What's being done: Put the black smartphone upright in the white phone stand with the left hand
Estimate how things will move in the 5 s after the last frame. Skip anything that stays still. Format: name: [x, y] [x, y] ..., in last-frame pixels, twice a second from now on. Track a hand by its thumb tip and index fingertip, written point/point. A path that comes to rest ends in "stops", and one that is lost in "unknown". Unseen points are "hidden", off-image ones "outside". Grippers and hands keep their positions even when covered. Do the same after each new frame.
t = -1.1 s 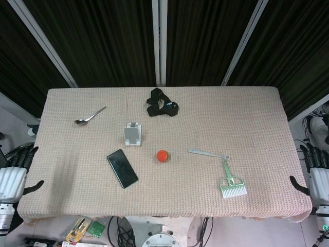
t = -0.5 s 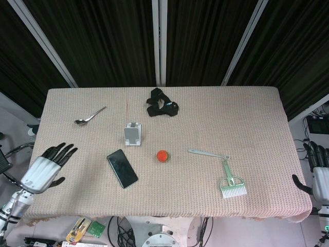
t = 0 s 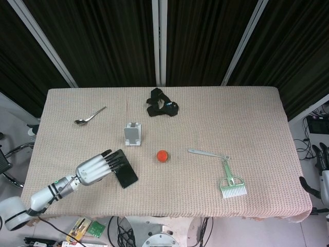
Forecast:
black smartphone: [122, 169] [122, 169] [122, 169] [122, 169] [120, 170] [119, 168] [114, 158] [110, 145] [111, 127] [127, 126] [130, 126]
left robot hand: [112, 171]/[125, 164] [113, 169]/[134, 160] [113, 169]/[133, 159] [112, 168]/[130, 159] [110, 168]/[127, 160] [108, 166]/[124, 156] [102, 157]/[117, 146] [98, 145]/[111, 133] [95, 124]/[111, 114] [113, 120]/[129, 114] [117, 120]/[134, 118]
right robot hand: [301, 178]/[313, 146] [303, 179]/[315, 147] [303, 179]/[316, 147] [303, 178]/[316, 147] [301, 178]/[313, 146] [299, 178]/[310, 147] [299, 178]/[310, 147] [300, 178]/[311, 147] [299, 178]/[310, 147] [304, 178]/[316, 147] [309, 178]/[323, 148]

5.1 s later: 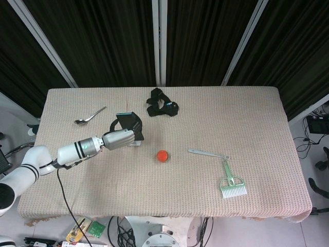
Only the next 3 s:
left robot hand: [118, 120]/[135, 118] [115, 121]/[133, 119] [116, 124]/[134, 122] [117, 124]/[135, 123] [117, 127]/[139, 122] [115, 129]/[133, 122] [97, 131]/[111, 116]
right robot hand: [310, 179]/[324, 148] [309, 179]/[323, 148] [308, 179]/[322, 148] [308, 179]/[322, 148] [308, 179]/[322, 148] [307, 178]/[320, 147] [303, 176]/[315, 145]

